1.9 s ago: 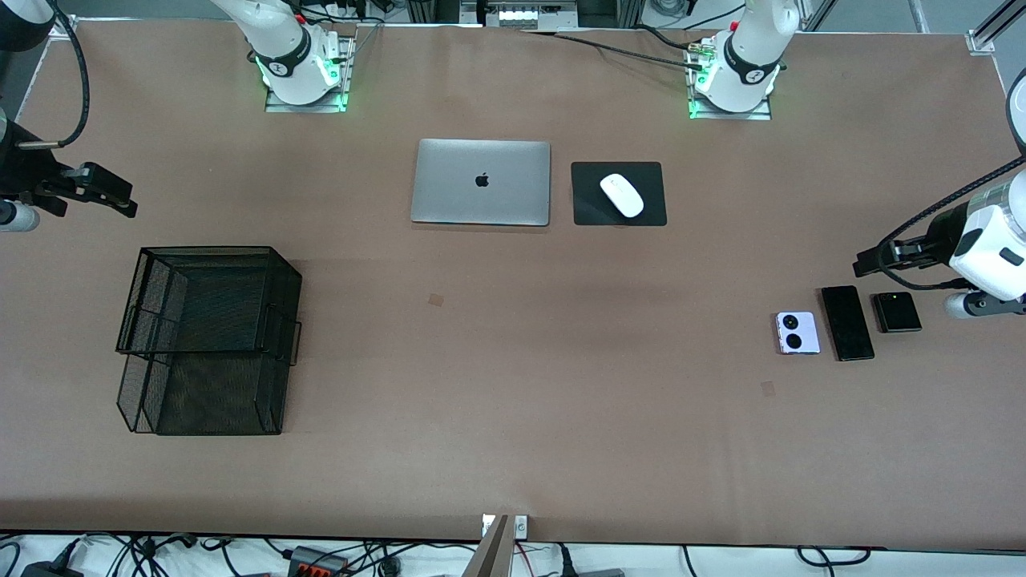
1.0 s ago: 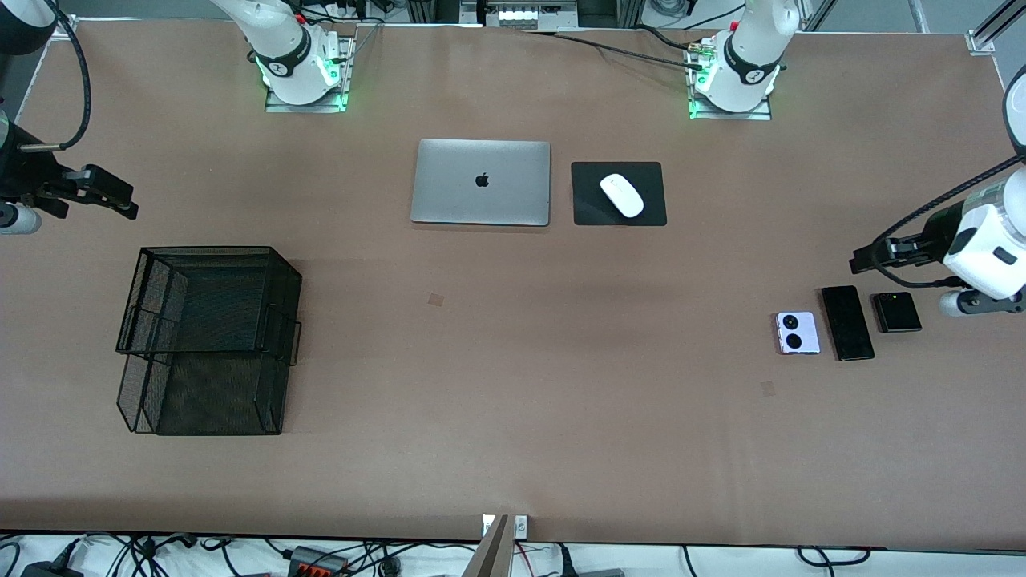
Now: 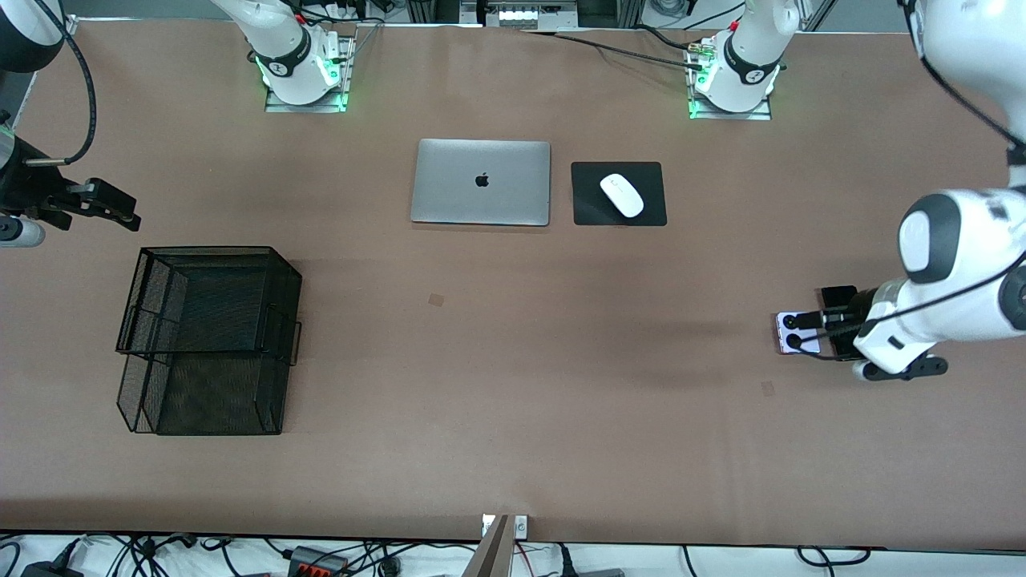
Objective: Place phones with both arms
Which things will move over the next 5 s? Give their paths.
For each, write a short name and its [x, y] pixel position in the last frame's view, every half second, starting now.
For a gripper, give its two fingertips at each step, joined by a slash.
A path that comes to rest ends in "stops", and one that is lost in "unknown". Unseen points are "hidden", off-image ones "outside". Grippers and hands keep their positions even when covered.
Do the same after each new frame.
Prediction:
lavender folded flip phone: [797, 332] [797, 332] [797, 332] [797, 332] [797, 332] [797, 332] [797, 332] [764, 324] [629, 310] [539, 322] [483, 326]
robot's left gripper: [798, 323]/[845, 318] [787, 342]/[830, 341] [776, 336]/[817, 338] [781, 335]/[822, 338] [783, 334]/[824, 337] [779, 333]/[819, 335] [773, 333]/[812, 334] [752, 329]/[785, 327] [598, 313]/[631, 300] [521, 330]/[556, 315] [464, 332]/[500, 325]
robot's right gripper: [71, 225]/[134, 226] [71, 225]/[134, 226] [73, 225]/[135, 226] [73, 225]/[135, 226] [77, 226]/[140, 227] [77, 226]/[140, 227] [77, 227]/[139, 228] [80, 229]/[142, 229] [96, 231]/[159, 230] [125, 245]/[186, 241] [170, 259]/[228, 251]

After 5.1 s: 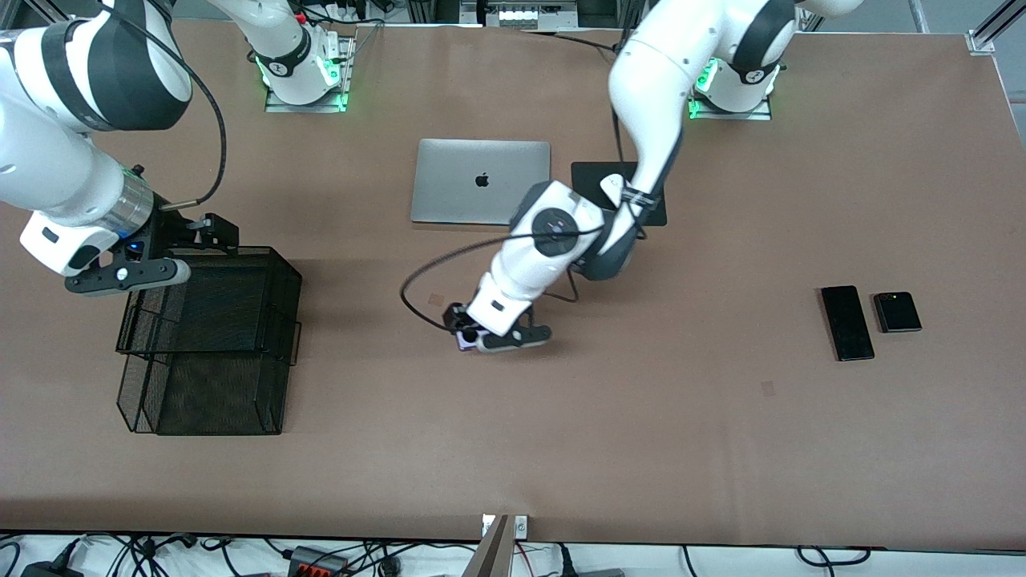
robot's left gripper: [451, 329]/[487, 324] [439, 321]/[474, 320] [443, 324]/[479, 326] [439, 320]/[481, 323] [467, 340]/[510, 341] [573, 357]/[617, 351] [707, 358]/[747, 352] [806, 349]/[847, 352] [849, 343]/[891, 348] [831, 334]/[871, 337] [841, 329]/[882, 329]
robot's right gripper: [173, 260]/[231, 252] [181, 266]/[240, 256] [201, 272]/[257, 262] [198, 273]/[255, 263] [207, 273]/[263, 262] [278, 293]/[329, 276] [357, 318]/[402, 299] [418, 322]/[461, 306] [428, 337]/[469, 322] [439, 339]/[479, 323] [442, 341]/[481, 326]

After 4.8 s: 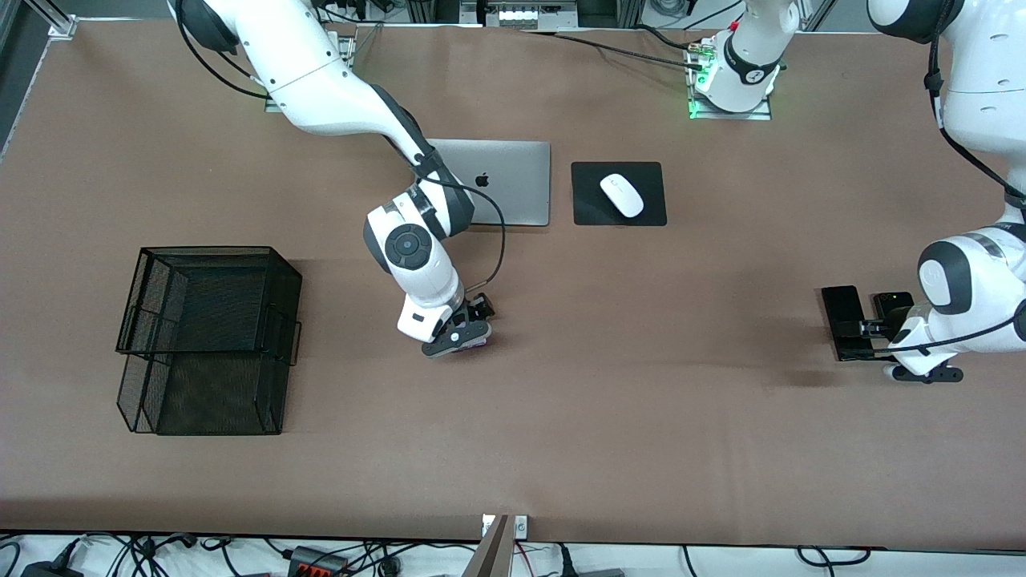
lavender folded flip phone: [463, 327] [463, 327] [463, 327] [462, 327] [384, 321] [269, 300] [192, 282] [171, 287] [167, 294] stops
long black smartphone: [846, 322] [846, 322] [846, 322] [846, 322] [814, 312] [717, 300] [598, 295] [498, 313] [468, 315] stops
robot's left gripper: [836, 332]/[877, 332] [836, 327]/[876, 326] [828, 326]/[867, 324] [829, 325]/[861, 323] [803, 315]/[833, 312] [714, 307]/[743, 301] [572, 296]/[605, 288] [477, 318]/[511, 311] [427, 325]/[461, 322] [443, 309]/[477, 312] [454, 313]/[487, 316]
robot's right gripper: [441, 340]/[481, 324] [443, 342]/[482, 327] [444, 343]/[483, 329] [448, 344]/[481, 332] [374, 336]/[414, 328] [239, 307]/[283, 308] [161, 285]/[201, 292] [153, 294]/[192, 297] [137, 305]/[183, 305] [133, 297]/[187, 296] [139, 302]/[196, 299]

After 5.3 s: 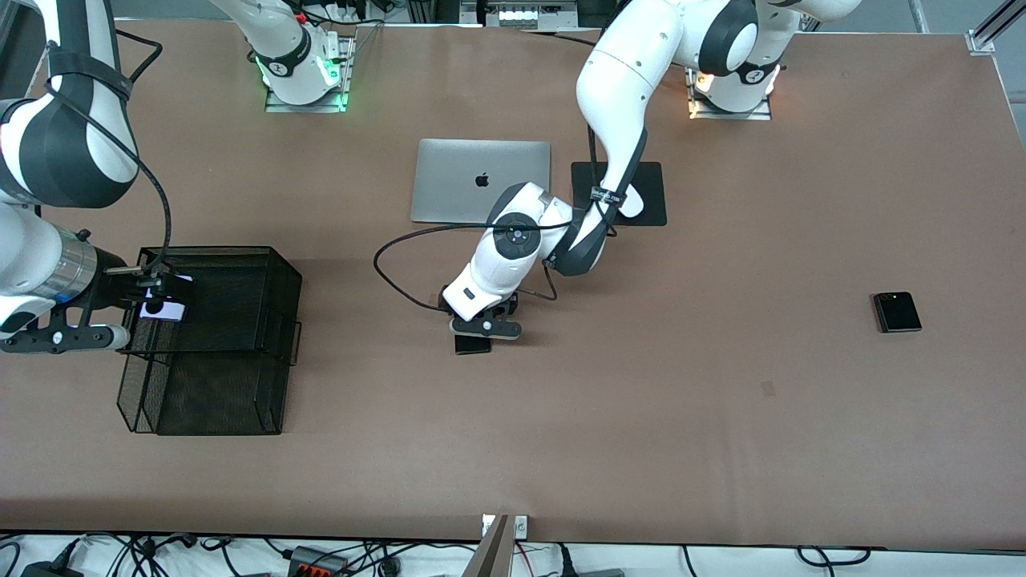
long black smartphone: [471, 316] [471, 316] [471, 316] [471, 316] [471, 316] [471, 316] [471, 316] [471, 316] [463, 315] [420, 309] [377, 304]
robot's left gripper: [449, 310]/[487, 314] [459, 328]/[502, 331] [583, 358]/[630, 361] [717, 361]/[760, 360] [794, 353]/[836, 348] [861, 336]/[902, 331] [883, 323]/[924, 323] [875, 321]/[915, 321] [879, 309]/[920, 308] stops
robot's right gripper: [132, 303]/[190, 301] [146, 306]/[203, 303] [244, 327]/[298, 315] [357, 346]/[404, 334] [418, 345]/[461, 335] [439, 334]/[480, 325] [447, 327]/[488, 319] [452, 324]/[492, 315] [454, 323]/[491, 315] [454, 323]/[487, 316] [391, 320]/[431, 316]

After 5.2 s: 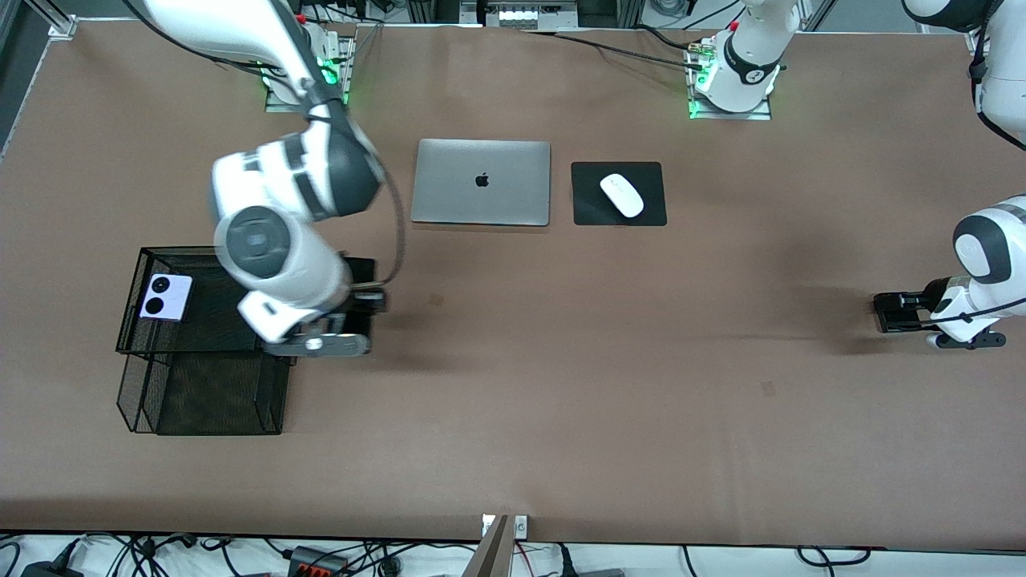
long black smartphone: [356, 301] [248, 288] [234, 279] [227, 283] [228, 293] stops
small black folded flip phone: [896, 311] [896, 311] [887, 313] [828, 313] [716, 310] [610, 312] [518, 319] [473, 325] [469, 324] [475, 319] [478, 316]
robot's left gripper: [877, 306]/[917, 304] [872, 306]/[911, 304] [874, 306]/[907, 307] [815, 305]/[848, 304] [699, 304]/[732, 304] [593, 305]/[628, 301] [498, 313]/[533, 311] [447, 322]/[482, 321] [447, 318]/[481, 317] [449, 305]/[483, 308] [457, 304]/[490, 308]
robot's right gripper: [327, 308]/[370, 310] [231, 295]/[273, 299] [211, 276]/[250, 280] [206, 282]/[244, 287] [208, 291]/[246, 294] [188, 299]/[236, 303] [157, 287]/[212, 290] [143, 288]/[201, 290] [138, 296]/[196, 298] [193, 328]/[248, 327] [214, 335]/[269, 331]

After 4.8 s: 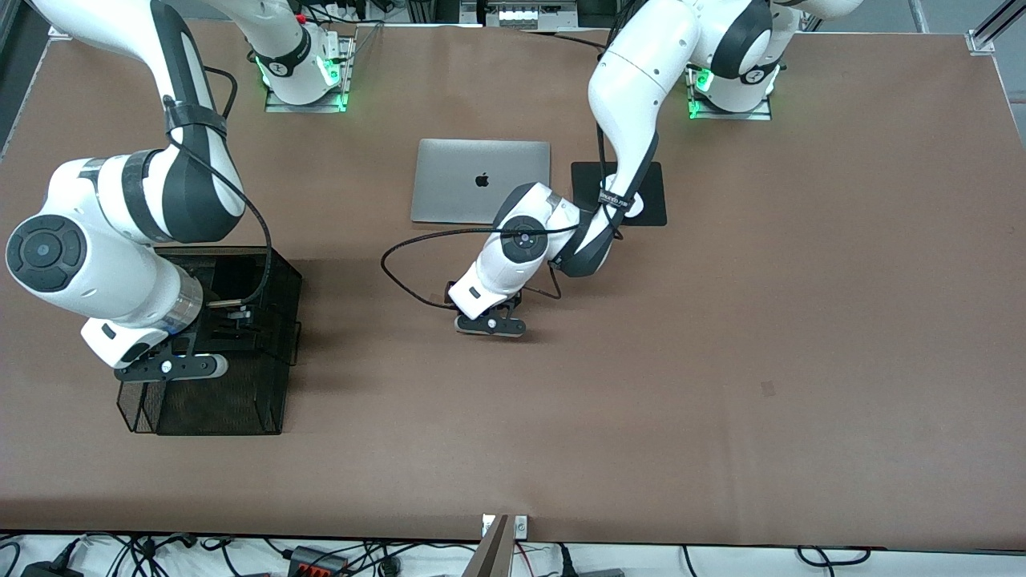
robot's left gripper: [454, 304]/[488, 307] [458, 304]/[491, 308] [455, 313]/[497, 317] [509, 348]/[554, 353] [594, 351]/[636, 363] [686, 349]/[725, 354] [765, 340]/[810, 346] [829, 315]/[881, 320] [890, 281]/[951, 283] [887, 259]/[947, 262] [885, 257]/[945, 259]
robot's right gripper: [209, 334]/[264, 331] [229, 335]/[283, 330] [239, 339]/[294, 333] [287, 347]/[340, 336] [325, 348]/[376, 334] [390, 342]/[437, 330] [428, 327]/[472, 324] [446, 315]/[488, 310] [454, 309]/[495, 306] stops

